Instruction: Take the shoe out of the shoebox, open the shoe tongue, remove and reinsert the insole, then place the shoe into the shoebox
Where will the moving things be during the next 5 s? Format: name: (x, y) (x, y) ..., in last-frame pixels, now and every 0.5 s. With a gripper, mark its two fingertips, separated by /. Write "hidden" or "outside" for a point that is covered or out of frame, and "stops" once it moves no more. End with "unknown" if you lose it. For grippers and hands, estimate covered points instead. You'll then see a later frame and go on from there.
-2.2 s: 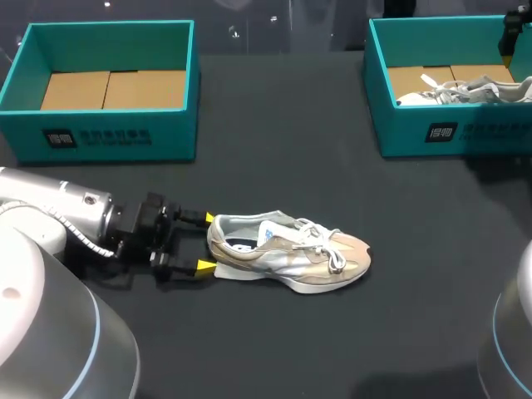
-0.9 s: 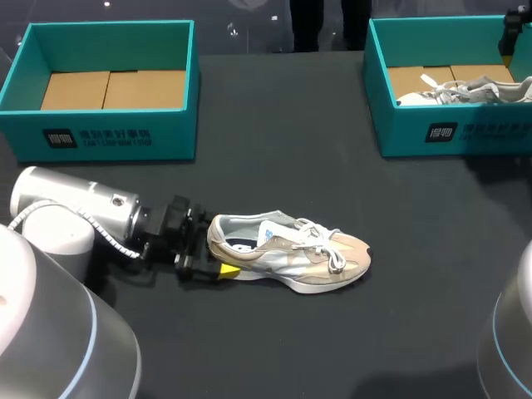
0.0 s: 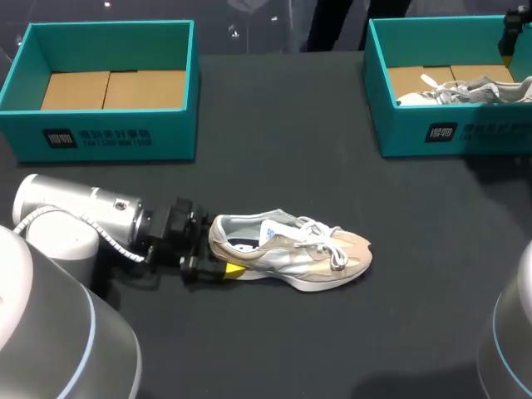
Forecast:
robot's right gripper: (506, 67)/outside (506, 67)/outside (506, 67)/outside (500, 70)/outside (453, 91)/(504, 91) (375, 135)/(429, 137) (320, 156)/(373, 161) (288, 170)/(340, 174) (278, 176)/(329, 178) (254, 200)/(304, 199) (242, 217)/(291, 211)

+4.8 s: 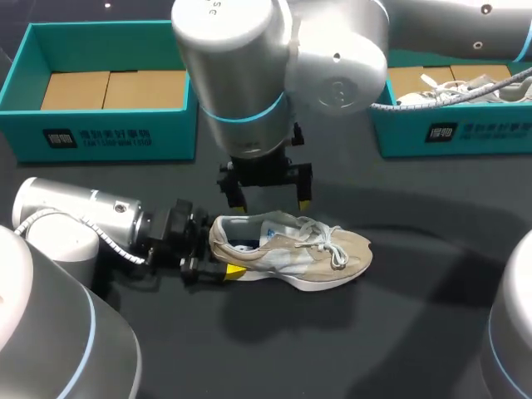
robot's right gripper: (247, 212)/(296, 208) (243, 226)/(291, 217) (248, 233)/(293, 220) (255, 238)/(298, 222) (263, 244)/(304, 228) (270, 247)/(304, 233) (275, 243)/(303, 232) (277, 240)/(297, 232) (283, 235)/(297, 230) (300, 224)/(302, 223) (330, 221)/(331, 220)

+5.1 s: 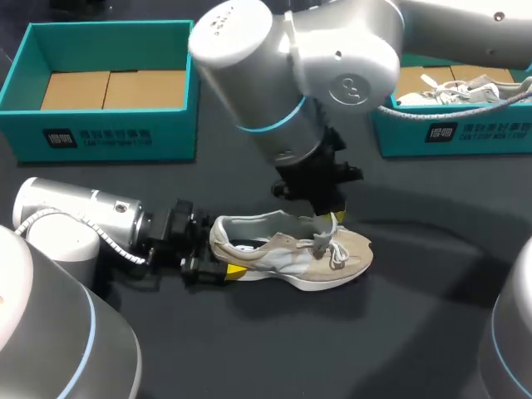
robot's right gripper: (336, 221)/(337, 221) (360, 229)/(361, 229) (358, 235)/(375, 234) (352, 216)/(372, 214) (312, 182)/(332, 178) (261, 191)/(261, 191) (252, 203)/(252, 202) (235, 223)/(235, 223) (240, 227)/(240, 227) (239, 242)/(239, 242) (246, 243)/(246, 243)

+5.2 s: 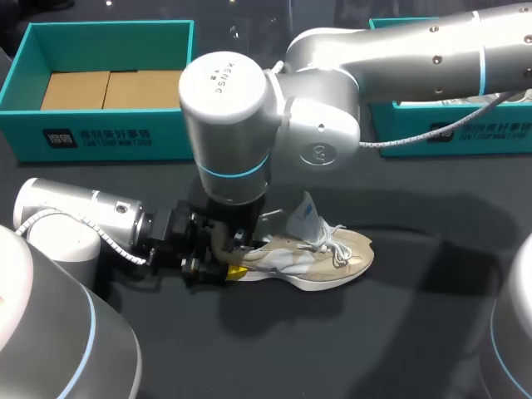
robot's right gripper: (245, 244)/(245, 244) (258, 246)/(258, 246) (275, 247)/(276, 245) (281, 253)/(287, 240) (278, 262)/(284, 248) (279, 264)/(281, 260) (279, 263)/(280, 259) (284, 261)/(285, 259) (291, 259)/(291, 258) (292, 252)/(293, 251) (294, 245)/(294, 244)

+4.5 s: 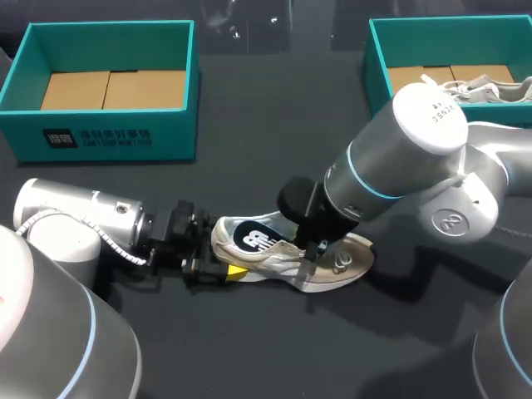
black insole with white logo: (296, 249) (293, 248) (289, 246) (278, 243) (268, 242) (266, 240) (264, 239) (264, 239) (264, 239) (264, 239) (254, 237)
robot's right gripper: (292, 252)/(293, 251) (294, 245)/(294, 244) (285, 238)/(285, 236) (273, 237)/(273, 235) (260, 235)/(260, 233) (259, 237)/(258, 221) (252, 229)/(250, 215) (250, 238)/(247, 225) (248, 242)/(245, 230) (240, 242)/(239, 239) (227, 238)/(227, 236)

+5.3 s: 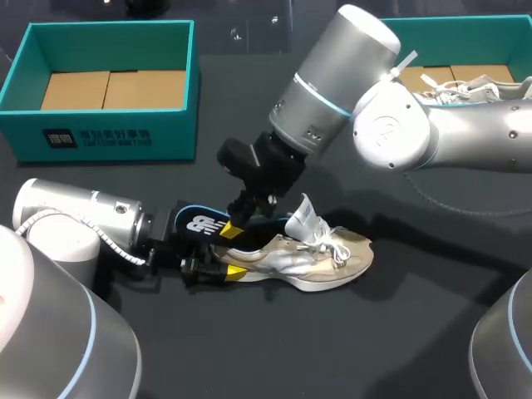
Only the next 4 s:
black insole with white logo: (248, 235) (229, 219) (232, 202) (234, 188) (247, 170) (268, 169) (283, 174) (302, 184) (310, 191)
robot's right gripper: (224, 239)/(224, 237) (202, 218)/(201, 216) (209, 198)/(208, 196) (209, 186)/(208, 184) (228, 154)/(228, 152) (246, 154)/(246, 153) (267, 158)/(267, 157) (291, 161)/(291, 160) (299, 167)/(299, 166)

